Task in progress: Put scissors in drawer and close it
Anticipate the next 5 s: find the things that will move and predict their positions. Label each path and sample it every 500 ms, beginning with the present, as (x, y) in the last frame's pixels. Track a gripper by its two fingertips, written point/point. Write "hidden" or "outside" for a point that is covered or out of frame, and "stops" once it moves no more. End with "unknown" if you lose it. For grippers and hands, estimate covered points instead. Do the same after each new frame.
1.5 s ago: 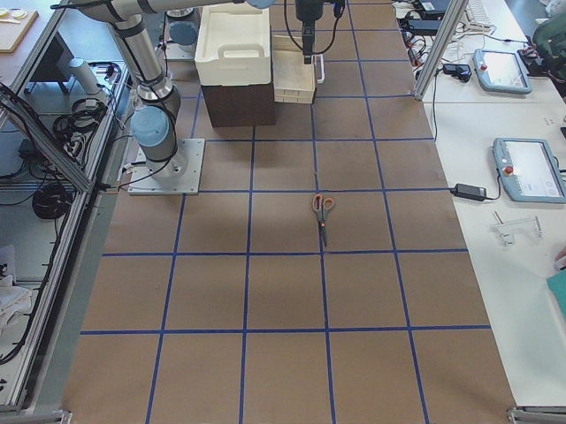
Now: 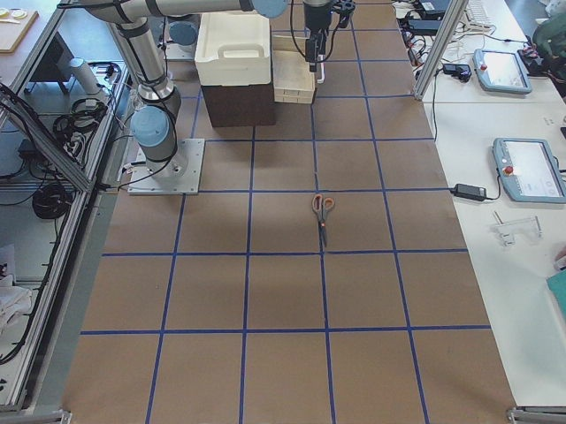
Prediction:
robot's right gripper: (322, 54)/(314, 71) (335, 85)/(319, 99) (342, 123)/(317, 131) (341, 164)/(313, 165) (343, 196)/(317, 195) (334, 210)/(309, 208) (333, 216)/(308, 218) (337, 220)/(314, 224) (338, 220)/(315, 222) (337, 218)/(316, 220) (333, 217)/(322, 218)

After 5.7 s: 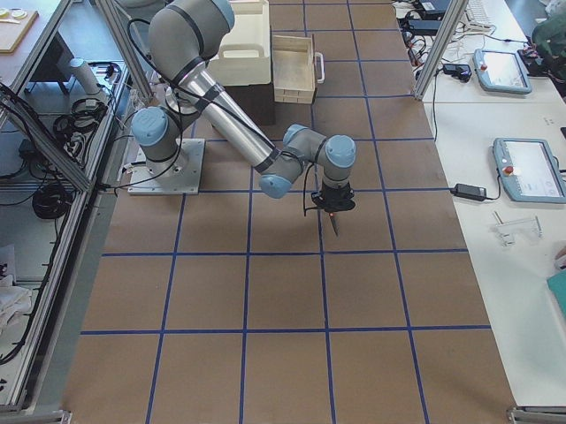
orange-handled scissors: (331, 207) (328, 164) (325, 122) (321, 82) (315, 66) (308, 51) (303, 54) (298, 56) (294, 58) (292, 60) (289, 62)
robot's right gripper: (334, 209)/(326, 210) (340, 187)/(331, 188) (337, 136)/(329, 139) (326, 82)/(318, 85) (317, 64)/(310, 67) (313, 55)/(306, 58) (307, 58)/(300, 60) (300, 60)/(293, 61) (298, 62)/(290, 62) (294, 64)/(287, 64) (293, 65)/(285, 65)

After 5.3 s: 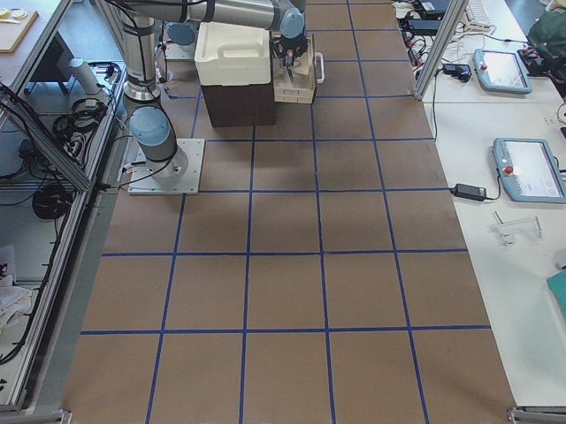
robot's left gripper: outside outside outside outside outside outside outside outside/(317, 1) (329, 4)/(331, 16) (337, 35)/(339, 47) (335, 57)/(338, 70)
robot's right gripper: (291, 65)/(284, 65) (289, 67)/(279, 66) (301, 58)/(280, 59) (314, 47)/(293, 52) (330, 49)/(309, 57) (334, 57)/(317, 71) (318, 52)/(310, 69) (312, 46)/(310, 64) stops

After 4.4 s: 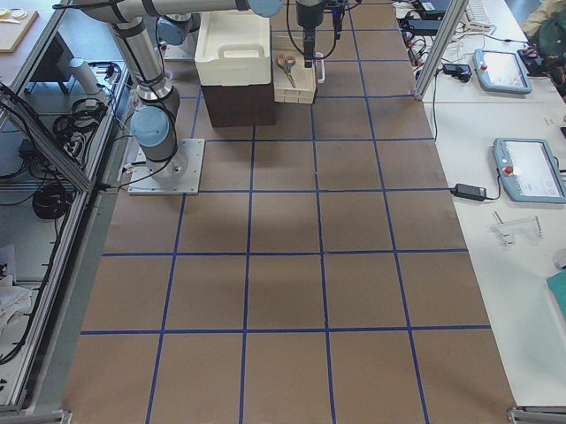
orange-handled scissors: (287, 68) (287, 68) (286, 68) (285, 67) (283, 67) (279, 67) (274, 67) hidden hidden hidden hidden
wooden drawer with white handle: (294, 69) (294, 69) (294, 69) (292, 68) (290, 68) (285, 68) (279, 67) (272, 67) (266, 66) (262, 66) (259, 66)
robot's left gripper: (335, 27)/(337, 40) (336, 53)/(339, 66) (330, 60)/(333, 73) (324, 59)/(326, 72) (318, 54)/(321, 68) (313, 53)/(316, 67) (306, 53)/(309, 67) (299, 52)/(301, 66) (292, 53)/(294, 67) (287, 51)/(289, 66) (284, 52)/(286, 66)

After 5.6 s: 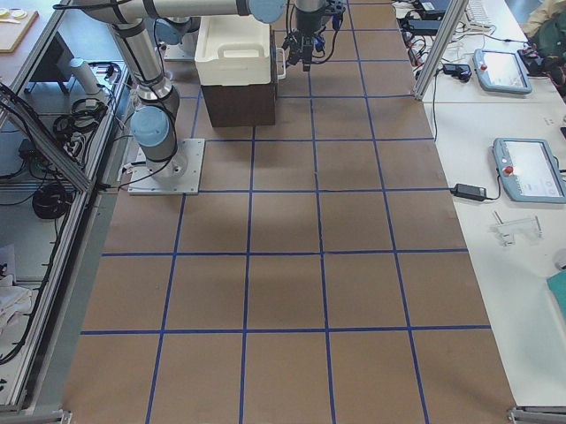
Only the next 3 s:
robot's left gripper: (280, 51)/(283, 66) (280, 50)/(283, 65) (298, 42)/(302, 56) (323, 15)/(328, 25) outside outside outside

